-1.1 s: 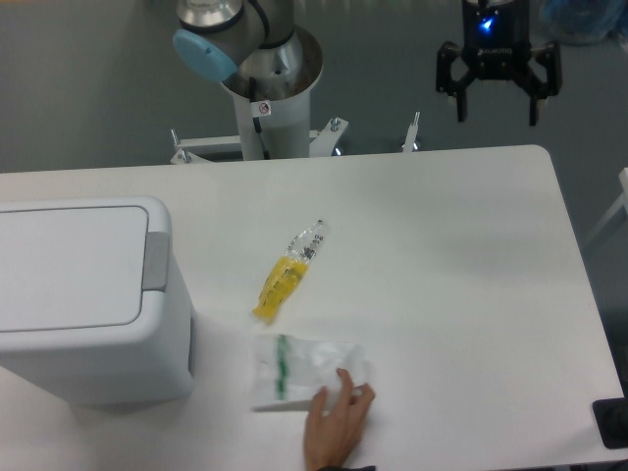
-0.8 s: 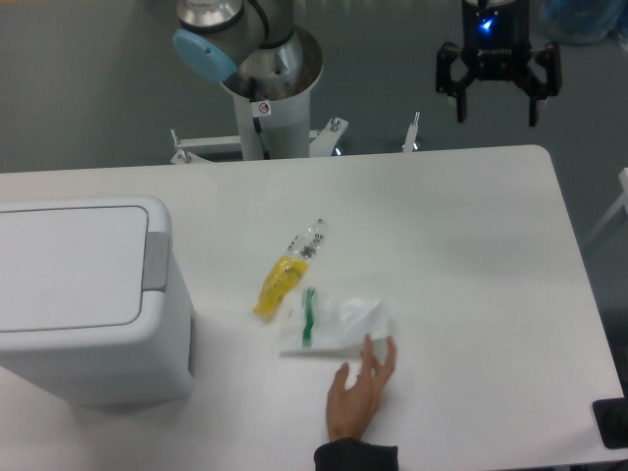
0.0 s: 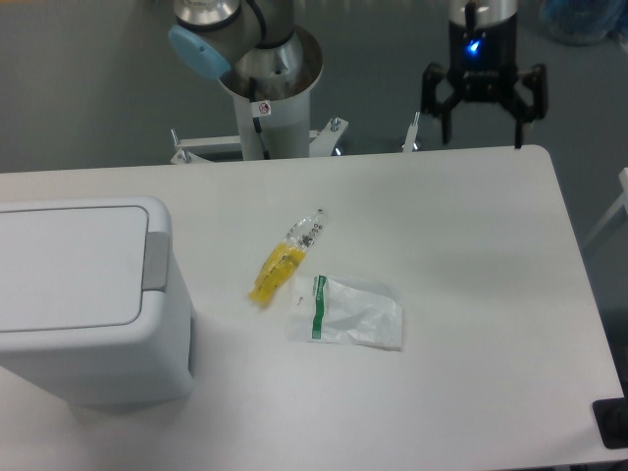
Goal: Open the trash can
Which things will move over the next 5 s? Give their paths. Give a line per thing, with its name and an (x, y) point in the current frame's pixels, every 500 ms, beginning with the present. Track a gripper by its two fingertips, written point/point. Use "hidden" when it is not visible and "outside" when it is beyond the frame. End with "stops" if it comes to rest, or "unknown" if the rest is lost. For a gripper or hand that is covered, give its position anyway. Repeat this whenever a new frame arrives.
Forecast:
gripper: (522, 142)/(455, 137) (465, 187)/(394, 193) (375, 213)/(301, 223) (286, 241)/(207, 241) (236, 267)/(159, 262) (236, 278)/(158, 272) (237, 276)/(160, 271) (238, 276)/(162, 271) (239, 277)/(164, 271) (249, 269)/(171, 265) (337, 232)/(255, 235)

